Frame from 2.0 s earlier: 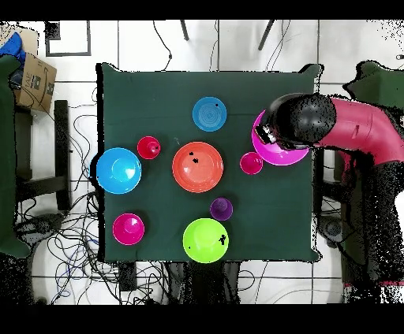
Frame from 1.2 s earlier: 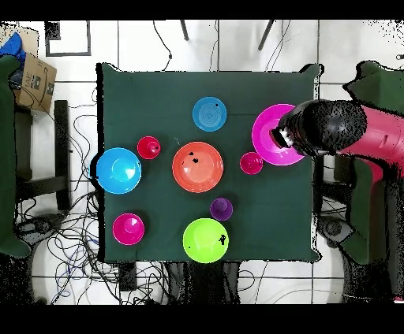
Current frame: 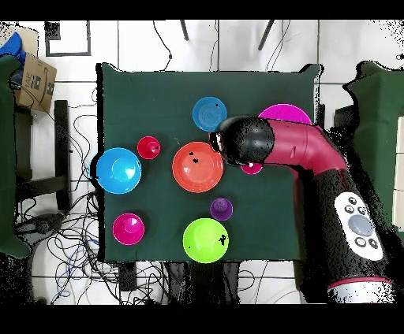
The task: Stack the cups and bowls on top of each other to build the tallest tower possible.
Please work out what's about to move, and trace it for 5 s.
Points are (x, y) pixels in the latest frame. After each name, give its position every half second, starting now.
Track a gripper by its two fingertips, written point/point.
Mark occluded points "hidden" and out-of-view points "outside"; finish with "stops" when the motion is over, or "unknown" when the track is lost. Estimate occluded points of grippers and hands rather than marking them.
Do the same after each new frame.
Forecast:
gripper: (222, 138)/(235, 134) (219, 134)/(232, 132) (217, 133)/(231, 131) (214, 134)/(227, 133) (214, 138)/(226, 137) (213, 143)/(225, 142) (210, 145)/(222, 145) stops

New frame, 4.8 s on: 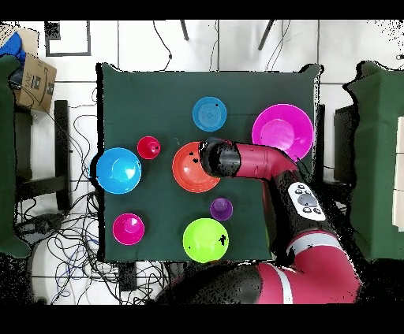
gripper: (209, 145)/(221, 145) (209, 146)/(220, 145) (212, 145)/(212, 145) (212, 145)/(212, 145) (213, 145)/(213, 145) (218, 140)/(218, 140) (222, 137)/(222, 137) (206, 134)/(218, 134) (189, 139)/(201, 139) (179, 143)/(191, 142) (183, 149)/(195, 146)

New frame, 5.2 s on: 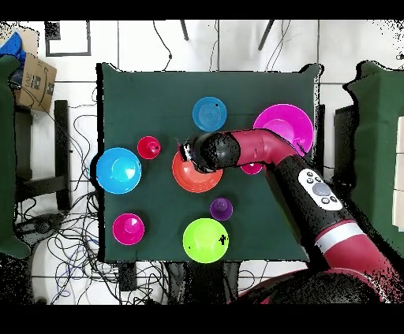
orange bowl: (198, 167) (198, 167) (198, 167) (198, 167) (198, 167) (200, 168) (201, 171) (205, 180) stops
gripper: (185, 150)/(196, 146) (192, 153)/(203, 149) (205, 152)/(216, 148) (213, 147)/(225, 144) (211, 145)/(222, 142) (206, 148)/(216, 145) (202, 149)/(212, 146) (201, 155)/(212, 153) (207, 159)/(218, 157) (202, 160)/(213, 158) (199, 162)/(210, 159)

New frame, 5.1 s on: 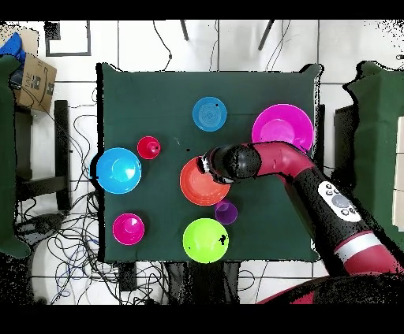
gripper: (200, 163)/(210, 159) (200, 165)/(211, 162) (184, 159)/(195, 163) (178, 170)/(187, 178) (189, 181)/(198, 189) (192, 180)/(201, 188) (191, 175)/(199, 184) (187, 165)/(195, 175) (185, 166)/(193, 176) (179, 173)/(187, 183) (176, 177)/(183, 186)

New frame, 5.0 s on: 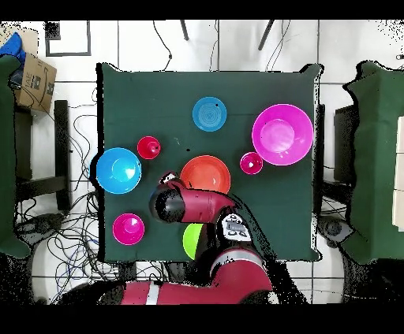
orange bowl: (205, 180) (206, 180) (206, 179) (206, 179) (204, 177) (203, 176) (204, 176) (207, 176) (209, 171) (208, 163) (204, 155)
gripper: (176, 177)/(184, 186) (181, 174)/(189, 181) (183, 171)/(193, 177) (183, 165)/(192, 171) (182, 165)/(185, 167) (183, 164)/(186, 166) (189, 165)/(191, 166) (194, 165)/(194, 165) (194, 158)/(194, 158) (192, 148)/(192, 148) (187, 144)/(187, 144)

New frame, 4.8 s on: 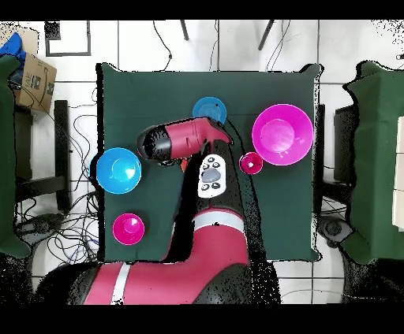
orange bowl: (206, 159) (202, 152) (203, 148) (206, 142) (209, 132) (209, 121) (208, 116) (208, 114) (210, 116) (214, 120) (218, 122)
gripper: (190, 146)/(190, 146) (186, 142)/(186, 142) (188, 140)/(188, 140) (191, 131)/(191, 131) (194, 117)/(194, 117) (194, 105)/(194, 105) (193, 100)/(193, 100) (193, 98)/(193, 98) (191, 98)/(191, 98) (199, 104)/(199, 104) (203, 106)/(203, 106)

